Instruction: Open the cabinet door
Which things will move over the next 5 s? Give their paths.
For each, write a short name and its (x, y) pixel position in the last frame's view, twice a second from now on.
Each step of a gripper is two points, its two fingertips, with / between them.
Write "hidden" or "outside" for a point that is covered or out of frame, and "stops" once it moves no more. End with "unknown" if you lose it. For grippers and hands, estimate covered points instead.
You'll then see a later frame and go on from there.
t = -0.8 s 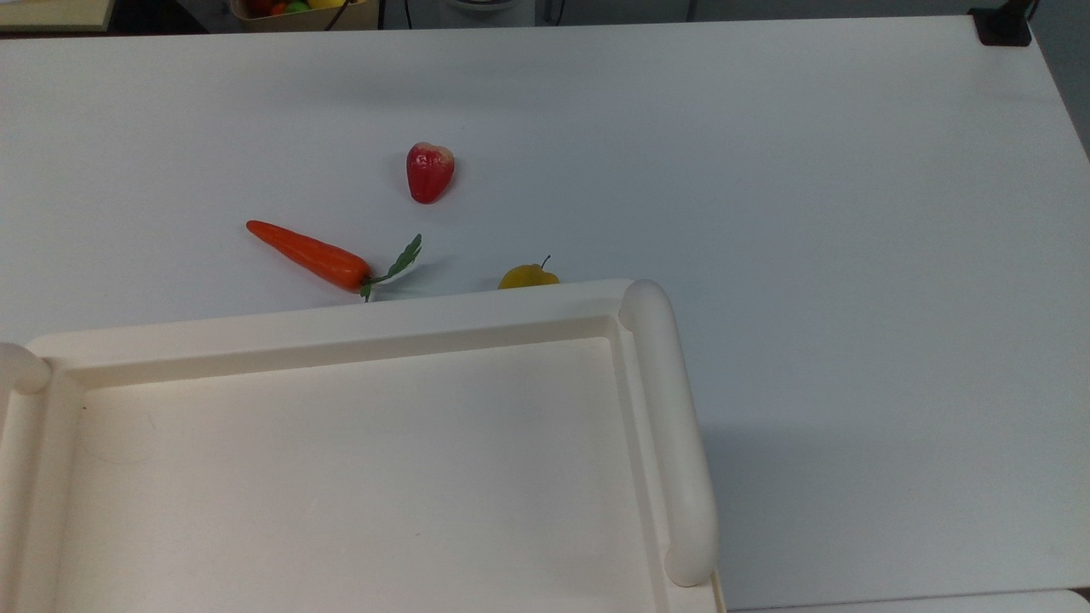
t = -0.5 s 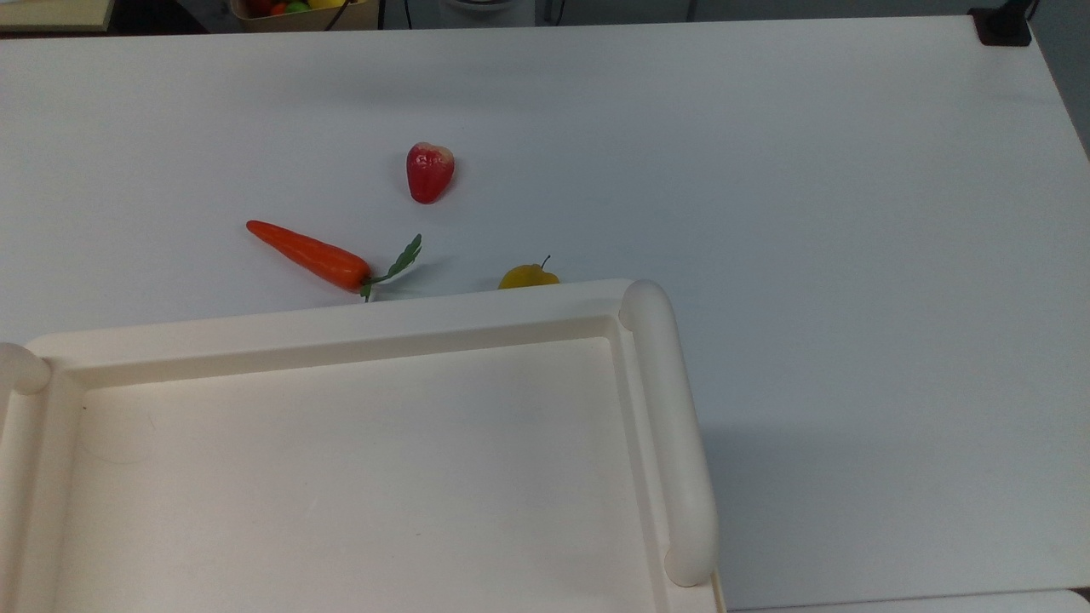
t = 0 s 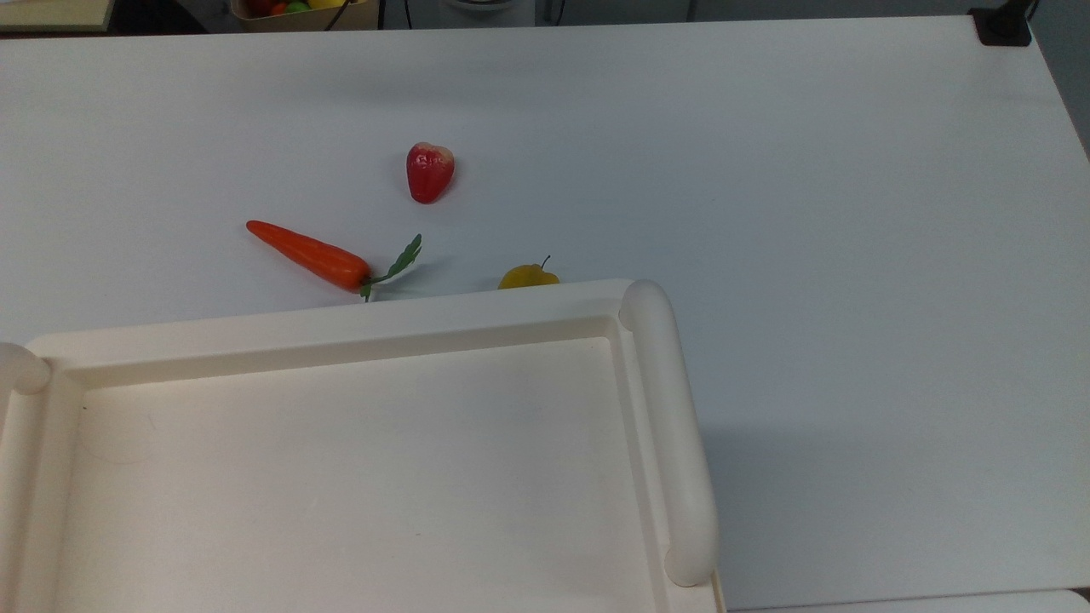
white cabinet door: hidden hidden hidden hidden hidden hidden hidden hidden hidden (371, 331) (347, 276)
gripper: outside outside (282, 42)/(377, 35) (343, 198)/(447, 189) (397, 291)/(496, 288) (493, 337)/(585, 330) (522, 363)/(595, 357) (540, 367)/(559, 366) (540, 361)/(559, 360) (524, 296)/(541, 295) (448, 184)/(460, 184)

